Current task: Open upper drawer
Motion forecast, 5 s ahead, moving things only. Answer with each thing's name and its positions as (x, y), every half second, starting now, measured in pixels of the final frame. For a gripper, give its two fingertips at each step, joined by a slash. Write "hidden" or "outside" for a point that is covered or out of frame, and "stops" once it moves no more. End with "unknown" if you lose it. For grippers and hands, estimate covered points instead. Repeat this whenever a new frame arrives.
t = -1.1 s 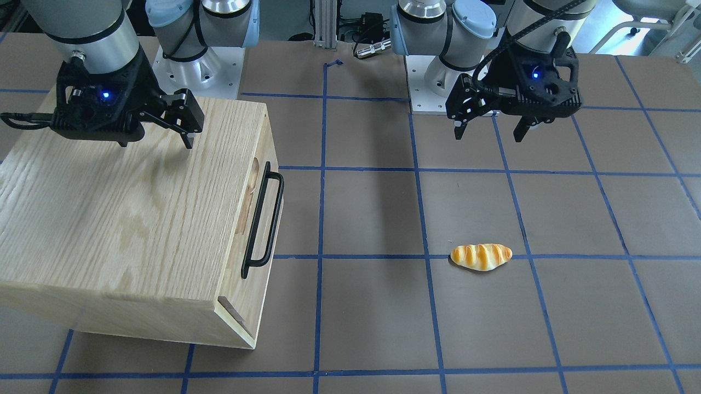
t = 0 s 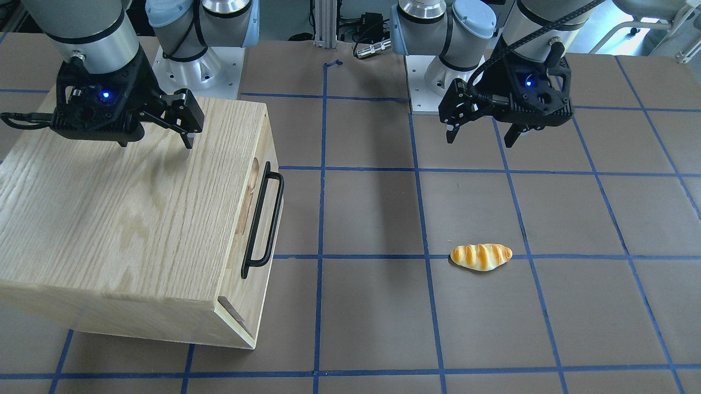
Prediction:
wooden upper drawer with black handle: (182, 221) (182, 221) (182, 221) (182, 221) (182, 221) (182, 221) (182, 221) (184, 221) (189, 221) (204, 222) (221, 223)
robot's left gripper: (504, 143)/(451, 140) (486, 156)/(436, 153) (428, 187)/(379, 185) (369, 206)/(320, 203) (326, 215)/(278, 214) (314, 217)/(267, 216) (313, 219)/(266, 217) (316, 220)/(269, 218) (325, 223)/(278, 219) (328, 219)/(280, 213) (345, 224)/(297, 216)

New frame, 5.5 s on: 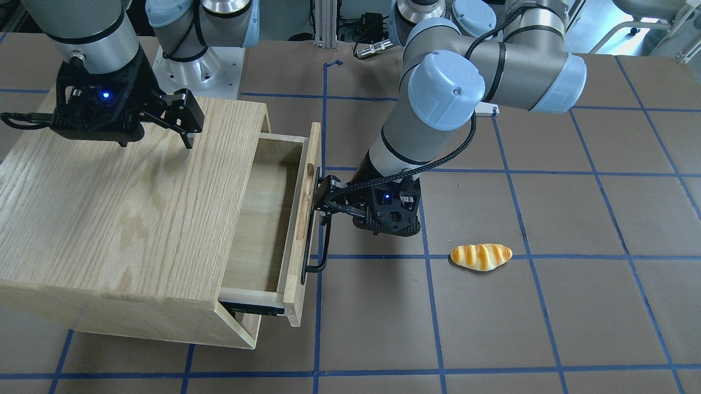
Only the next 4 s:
wooden upper drawer with black handle: (238, 223) (254, 224) (270, 224) (283, 224) (288, 224) stops
robot's left gripper: (371, 230)/(324, 222) (392, 231)/(344, 225) (407, 231)/(359, 226) (422, 231)/(374, 226) (424, 230)/(377, 224) (446, 203)/(398, 197) (493, 162)/(441, 160) (501, 145)/(448, 145) (504, 143)/(450, 142)

